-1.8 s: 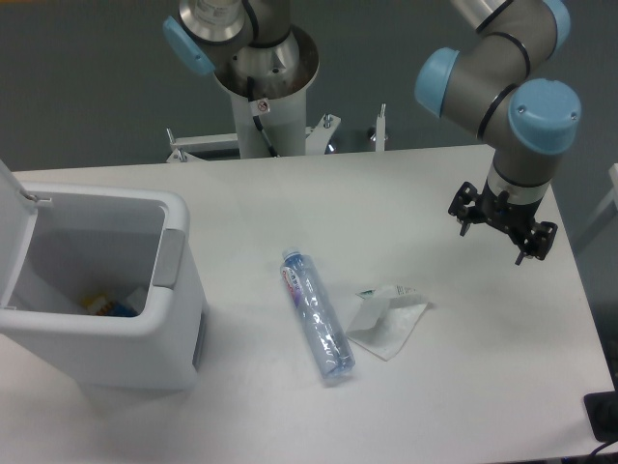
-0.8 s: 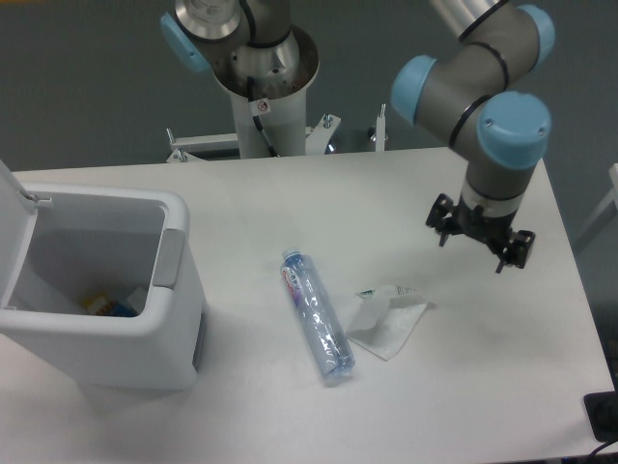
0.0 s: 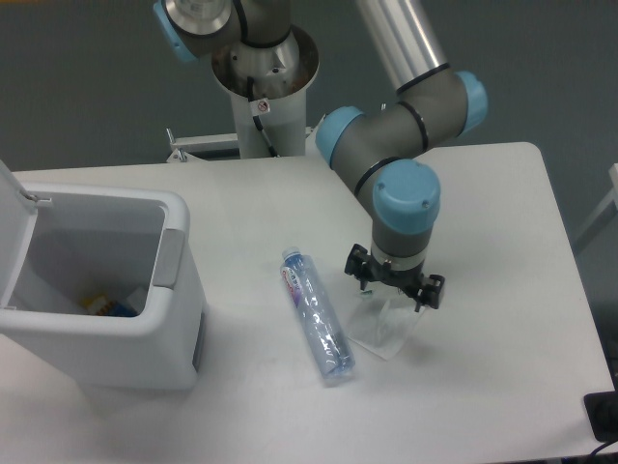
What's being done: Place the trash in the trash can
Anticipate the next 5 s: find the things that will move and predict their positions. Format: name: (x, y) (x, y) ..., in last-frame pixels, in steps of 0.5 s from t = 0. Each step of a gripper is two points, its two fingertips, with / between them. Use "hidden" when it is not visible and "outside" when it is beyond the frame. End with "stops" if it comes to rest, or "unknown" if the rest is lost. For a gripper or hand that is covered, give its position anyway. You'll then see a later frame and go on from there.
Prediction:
white plastic wrapper: (388, 320) (386, 320) (388, 321) (394, 332) (368, 334) (301, 314) (233, 294) (155, 273) (120, 281) (133, 305) (133, 305)
gripper: (415, 307)/(364, 286) (395, 303)/(357, 286) (370, 308)/(370, 308) (379, 314)/(379, 314) (375, 341)/(375, 341) (312, 329)/(312, 329) (233, 283)/(233, 283) (130, 244)/(130, 244) (98, 250)/(62, 216) (114, 263)/(59, 211) (241, 317)/(175, 273)

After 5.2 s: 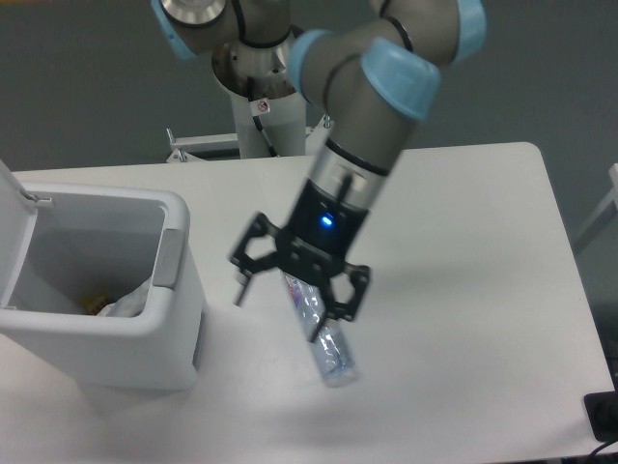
clear plastic bottle: (318, 315) (318, 315) (318, 315) (317, 314) (321, 312) (323, 310) (328, 313) (346, 326) (349, 327) (325, 288) (247, 262)
gripper: (298, 332)/(230, 295) (370, 340)/(312, 327) (380, 343)/(328, 340) (361, 352)/(312, 354) (345, 354)/(315, 358) (337, 354)/(325, 356) (344, 356)/(332, 358) (371, 370)/(357, 371) (373, 368)/(356, 366) (376, 332)/(355, 323) (272, 282)/(251, 264)

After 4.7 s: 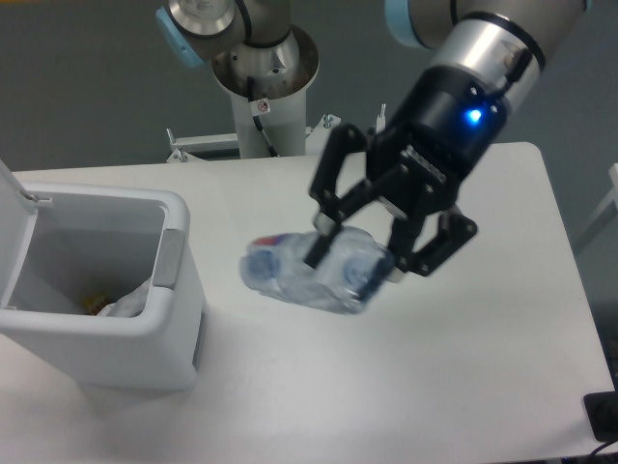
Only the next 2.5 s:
white plastic wrapper: (133, 305) (133, 305) (133, 305) (133, 305) (129, 300) (127, 295)
clear plastic bottle: (315, 271) (192, 256) (105, 257) (60, 279) (95, 295) (102, 312)
gripper: (353, 297)/(332, 283) (202, 276)/(179, 255) (92, 267)/(71, 245) (76, 312)/(25, 262) (108, 315)/(44, 255) (321, 327)/(248, 280)

